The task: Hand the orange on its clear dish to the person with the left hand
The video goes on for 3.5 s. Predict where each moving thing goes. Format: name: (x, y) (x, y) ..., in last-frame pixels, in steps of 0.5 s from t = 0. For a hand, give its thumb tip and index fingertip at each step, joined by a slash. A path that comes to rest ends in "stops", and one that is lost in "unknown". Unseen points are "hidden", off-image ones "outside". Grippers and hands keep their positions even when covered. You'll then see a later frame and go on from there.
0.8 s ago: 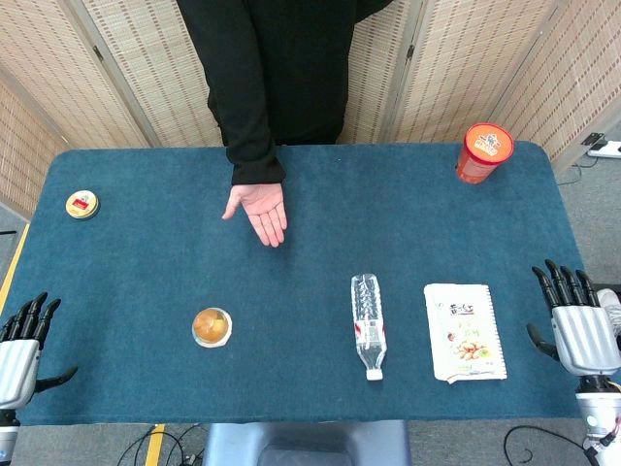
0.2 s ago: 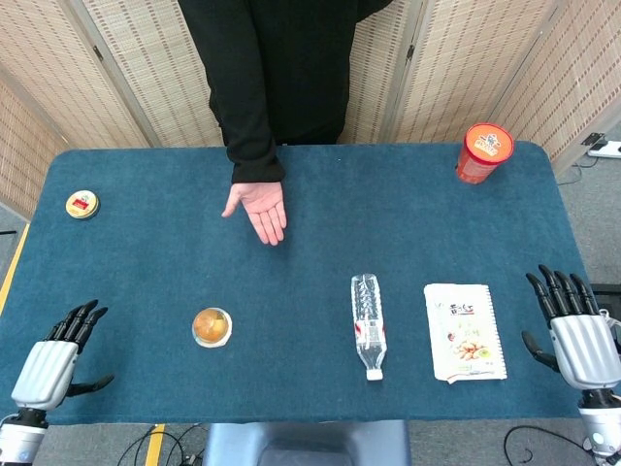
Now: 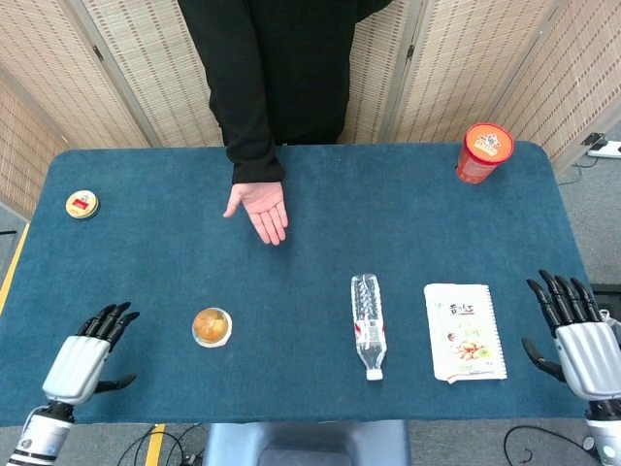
orange on clear dish: (212, 327) (212, 327) (212, 327) (215, 334) (213, 320) (243, 276) (263, 239) (265, 224)
left robot hand: (135, 376)/(139, 314) (191, 349)/(203, 293) (210, 346)/(221, 299) (216, 348)/(220, 312) (215, 336)/(216, 300) (244, 294)/(248, 255) (262, 257)/(273, 215) (261, 247)/(283, 189)
right robot hand: (523, 339)/(528, 281) (531, 352)/(535, 292) (533, 349)/(538, 289) (534, 352)/(538, 293) (538, 352)/(545, 291) (543, 344)/(552, 284) (550, 335)/(563, 274) (550, 332)/(563, 271)
human hand: (224, 216)/(267, 243) (222, 217)/(265, 244) (224, 217)/(265, 244) (225, 218)/(267, 243) (224, 220)/(266, 245) (221, 227)/(260, 260) (223, 228)/(261, 263) (225, 224)/(263, 257)

